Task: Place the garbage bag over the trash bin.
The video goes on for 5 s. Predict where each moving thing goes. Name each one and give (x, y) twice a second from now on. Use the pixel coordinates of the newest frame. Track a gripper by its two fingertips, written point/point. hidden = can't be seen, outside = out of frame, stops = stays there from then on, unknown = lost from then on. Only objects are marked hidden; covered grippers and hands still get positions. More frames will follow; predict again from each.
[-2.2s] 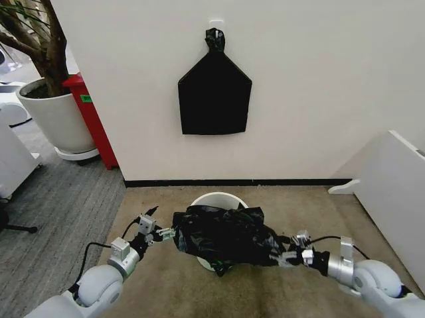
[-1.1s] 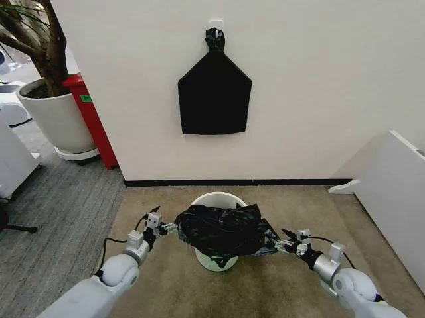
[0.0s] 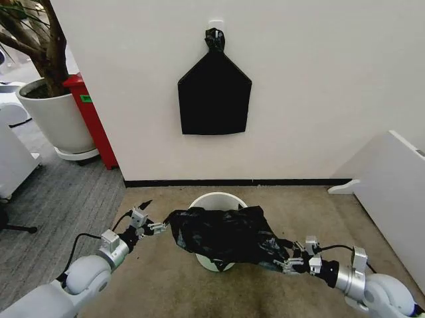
crumpled black garbage bag: (226, 237) (224, 237) (222, 237) (220, 237) (220, 237) (220, 237) (220, 237) (220, 237) (220, 236) (217, 233) (210, 216)
white trash bin: (218, 231) (218, 231) (218, 231) (218, 231) (218, 231) (218, 231) (218, 231) (218, 231) (218, 231) (218, 228) (217, 217)
robot's left gripper: (153, 201)/(173, 213) (142, 202)/(162, 212) (151, 212)/(170, 225) (151, 206)/(174, 219) (124, 194)/(154, 195) (123, 196)/(153, 196) (132, 188)/(161, 190) (136, 182)/(164, 184) (139, 178)/(167, 180) (140, 177)/(168, 179) (144, 179)/(172, 181)
robot's right gripper: (273, 239)/(266, 252) (286, 238)/(277, 247) (293, 235)/(282, 243) (305, 223)/(289, 228) (301, 178)/(276, 182) (258, 176)/(238, 182) (243, 182)/(224, 187) (242, 195)/(222, 197) (241, 203)/(226, 203) (235, 206)/(230, 206) (238, 201)/(238, 201)

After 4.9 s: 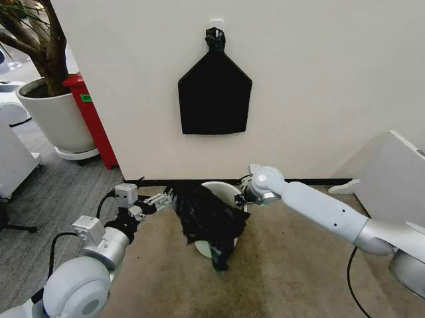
crumpled black garbage bag: (209, 219) (213, 206) (218, 199) (215, 212) (215, 215) (216, 218) stops
white trash bin: (216, 219) (221, 210) (229, 208) (229, 218) (230, 220) (231, 222) stops
robot's left gripper: (143, 179)/(171, 181) (145, 177)/(173, 179) (147, 176)/(175, 178) (147, 177)/(174, 178) (147, 177)/(175, 178) (147, 175)/(174, 177) (147, 181)/(174, 184) (153, 190)/(178, 196) (155, 192)/(178, 196) (165, 191)/(187, 196) (171, 194)/(192, 200)
robot's right gripper: (237, 203)/(237, 203) (248, 202)/(248, 202) (256, 204)/(256, 204) (255, 218)/(255, 218) (258, 219)/(252, 216) (271, 201)/(253, 195) (310, 178)/(284, 182) (317, 210)/(286, 212) (320, 213)/(290, 213) (318, 218)/(288, 216) (315, 224)/(286, 221)

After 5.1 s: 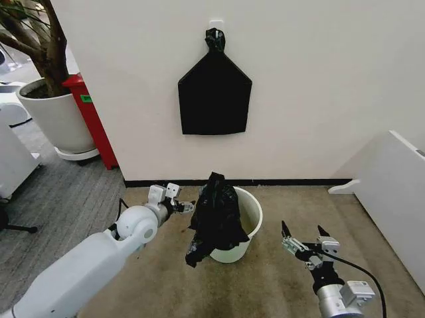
crumpled black garbage bag: (216, 219) (216, 218) (216, 218) (217, 218) (217, 217) (217, 216) (217, 216) (219, 212) (224, 204) (229, 197) (236, 198)
white trash bin: (232, 223) (232, 223) (232, 223) (232, 223) (232, 223) (232, 223) (233, 223) (237, 217) (243, 208) (249, 198) (256, 201)
robot's left gripper: (173, 194)/(194, 201) (182, 200)/(203, 208) (190, 205)/(210, 213) (186, 204)/(207, 212) (193, 206)/(213, 213) (196, 210)/(216, 215) (202, 213)/(211, 215) (205, 214)/(205, 214) (205, 196)/(205, 196) (214, 184)/(214, 184) (224, 185)/(225, 185)
robot's right gripper: (315, 224)/(285, 222) (310, 227)/(281, 225) (309, 228)/(280, 226) (307, 230)/(278, 229) (308, 232)/(280, 230) (307, 235)/(279, 233) (308, 237)/(280, 235) (312, 236)/(284, 233) (324, 205)/(294, 199) (276, 186)/(254, 180) (253, 186)/(229, 182)

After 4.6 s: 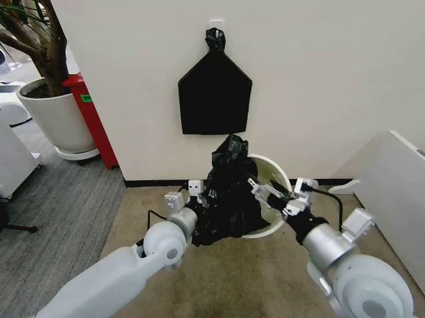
crumpled black garbage bag: (230, 195) (238, 198) (240, 201) (236, 199) (234, 195) (232, 192) (224, 193) (224, 193) (228, 196) (223, 194) (216, 189)
white trash bin: (250, 196) (258, 203) (261, 207) (254, 204) (245, 200) (239, 197) (232, 197) (234, 196) (237, 201) (233, 198) (227, 193)
robot's left gripper: (216, 184)/(216, 184) (225, 185)/(225, 185) (227, 187)/(227, 187) (221, 183)/(221, 183) (213, 183)/(213, 183) (206, 181)/(206, 181) (199, 181)/(199, 181) (200, 175)/(200, 175) (207, 178)/(207, 178) (208, 180)/(208, 180) (203, 180)/(204, 180)
robot's right gripper: (271, 181)/(250, 175) (254, 185)/(230, 181) (251, 187)/(237, 183) (256, 185)/(256, 185) (276, 183)/(276, 183) (297, 171)/(297, 171) (284, 159)/(278, 161) (268, 163)/(248, 178) (292, 145)/(263, 162) (296, 146)/(270, 159) (294, 156)/(277, 164)

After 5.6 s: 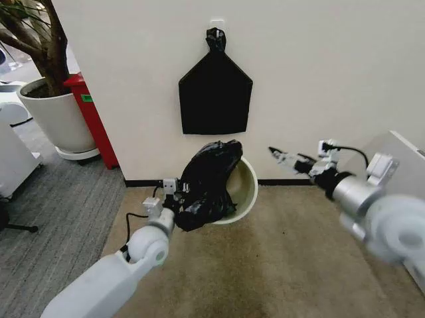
crumpled black garbage bag: (208, 184) (221, 172) (232, 171) (238, 169) (235, 168) (231, 167) (227, 171) (221, 171) (216, 168) (222, 169) (227, 171)
white trash bin: (220, 186) (235, 174) (245, 175) (250, 172) (242, 168) (232, 166) (225, 168) (219, 168) (213, 166) (220, 166) (227, 166)
robot's left gripper: (188, 173)/(189, 173) (204, 163)/(204, 163) (212, 160)/(212, 160) (214, 157)/(214, 157) (208, 156)/(208, 156) (198, 161)/(198, 161) (193, 170)/(193, 170) (192, 179)/(192, 179) (183, 170)/(183, 170) (183, 163)/(183, 163) (192, 157)/(193, 157)
robot's right gripper: (293, 155)/(270, 149) (249, 195)/(229, 183) (239, 200)/(224, 184) (240, 199)/(234, 193) (249, 202)/(249, 202) (270, 198)/(270, 198) (267, 208)/(267, 208) (265, 197)/(265, 197) (274, 194)/(264, 191) (273, 218)/(263, 193) (257, 228)/(247, 202)

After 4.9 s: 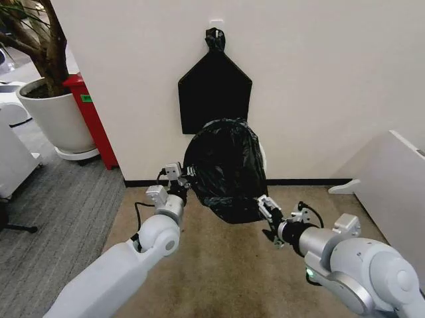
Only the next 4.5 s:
crumpled black garbage bag: (226, 170) (232, 173) (238, 171) (228, 173) (224, 189) (217, 184) (220, 186) (224, 187) stops
white trash bin: (226, 166) (232, 166) (239, 164) (226, 169) (218, 183) (213, 185) (216, 187) (220, 187) (221, 185) (222, 182)
robot's left gripper: (191, 158)/(191, 158) (198, 157)/(198, 157) (202, 153)/(202, 153) (194, 176)/(195, 176) (192, 198)/(192, 197) (185, 196)/(185, 196) (187, 197)/(187, 197) (191, 201)/(191, 200) (195, 210)/(195, 210) (196, 195)/(196, 195)
robot's right gripper: (262, 225)/(252, 198) (256, 224)/(246, 197) (248, 243)/(234, 219) (277, 233)/(259, 213) (298, 227)/(275, 214) (306, 207)/(282, 198) (279, 215)/(259, 202) (285, 217)/(264, 206) (295, 219)/(275, 210) (297, 218)/(275, 209)

